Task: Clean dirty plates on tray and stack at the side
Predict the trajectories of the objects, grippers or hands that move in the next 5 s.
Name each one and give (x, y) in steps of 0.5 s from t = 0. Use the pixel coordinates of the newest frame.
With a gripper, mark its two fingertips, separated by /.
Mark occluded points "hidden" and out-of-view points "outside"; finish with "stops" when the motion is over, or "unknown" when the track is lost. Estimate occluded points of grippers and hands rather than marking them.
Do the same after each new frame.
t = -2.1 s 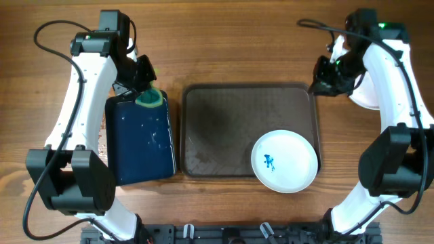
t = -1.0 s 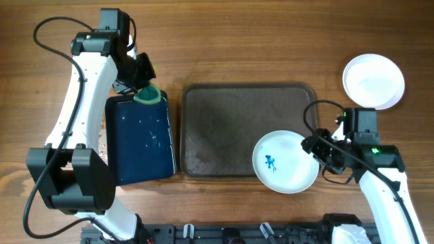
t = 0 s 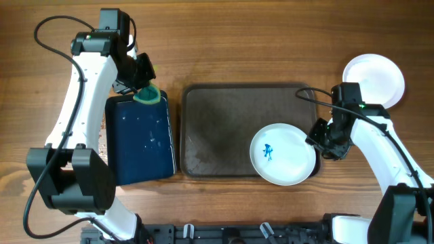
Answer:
white plate with blue stain: (283, 155) (277, 152) (253, 134) (258, 132) (255, 126) (248, 124) (249, 126) (248, 130) (248, 131) stops
green and yellow sponge: (148, 89) (148, 89) (179, 88) (239, 114) (253, 127) (232, 122) (251, 120) (239, 124) (252, 134) (252, 133) (234, 128)
robot's left gripper: (147, 84)/(147, 84) (147, 84)/(147, 84) (166, 84)/(166, 84) (252, 115)/(252, 115) (256, 120)/(257, 120) (221, 120)/(221, 120) (276, 136)/(276, 136) (224, 119)/(224, 119) (261, 139)/(261, 139) (248, 124)/(248, 124) (242, 131)/(242, 131)
robot's right gripper: (309, 144)/(322, 152) (304, 157)/(308, 159) (280, 136)/(280, 136) (288, 143)/(288, 143) (280, 138)/(280, 138) (272, 138)/(272, 138) (276, 141)/(276, 141) (274, 141)/(274, 141) (276, 144)/(276, 144) stops

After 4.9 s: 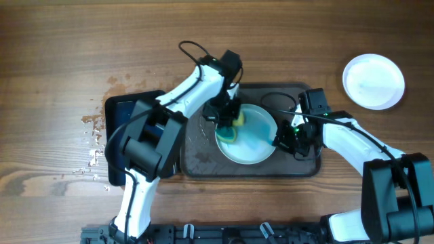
white plate with blue stain: (246, 134) (248, 134) (248, 133) (222, 123) (197, 113) (171, 104) (160, 108) (149, 112) (138, 117) (231, 54) (382, 72)
green and yellow sponge: (230, 127) (248, 130) (199, 96) (162, 98) (125, 100) (89, 102) (78, 105) (68, 108) (58, 111) (102, 95) (151, 91)
robot's left gripper: (229, 125)/(229, 125) (249, 132)/(249, 132) (199, 90)/(199, 90) (122, 101)/(122, 101) (112, 95)/(112, 95) (86, 101)/(86, 101) (52, 115)/(52, 115) (53, 114)/(53, 113) (54, 113)/(54, 113) (96, 94)/(96, 94) (148, 85)/(149, 85)
robot's right gripper: (274, 145)/(274, 145) (275, 146)/(275, 146) (275, 145)/(275, 145) (281, 112)/(281, 112) (268, 101)/(268, 101) (201, 90)/(202, 90) (169, 92)/(170, 91) (141, 90)/(141, 90) (155, 101)/(155, 100) (262, 54)/(262, 54) (407, 93)/(408, 93)

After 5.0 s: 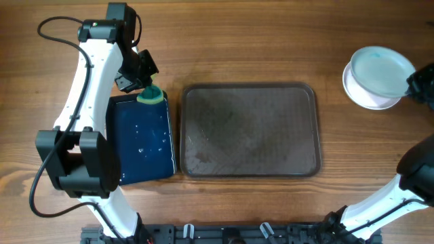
white plate with blue stain: (382, 72) (375, 80) stops
green and yellow sponge: (151, 91) (151, 93) (148, 109) (144, 127) (142, 135) stops
robot's left gripper: (148, 85)/(149, 85) (148, 87)/(148, 87) (148, 106)/(149, 106) (136, 137)/(161, 124) (130, 109)/(164, 100) (93, 130)/(140, 131) (92, 146)/(139, 147) stops
robot's right gripper: (407, 93)/(408, 93) (406, 94)/(410, 100) (368, 79)/(375, 89) (335, 68)/(346, 77) (346, 46)/(362, 48) (381, 97)/outside (360, 115)/(413, 116) (360, 115)/(413, 116) (361, 112)/(414, 113) (306, 124)/(342, 110) (299, 130)/(335, 115)

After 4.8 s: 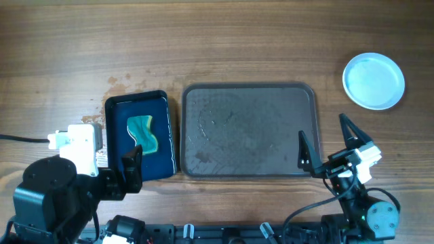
robot's left gripper: (92, 147)/(139, 148) (92, 147)/(139, 148) (92, 147)/(139, 148) (92, 147)/(139, 148) (91, 138)/(138, 139) (78, 89)/(125, 89) (94, 120)/(135, 122) (107, 119)/(145, 123) (120, 129)/(154, 130) stops
robot's right gripper: (302, 131)/(339, 115) (292, 132)/(325, 121) (290, 134)/(324, 122) stops

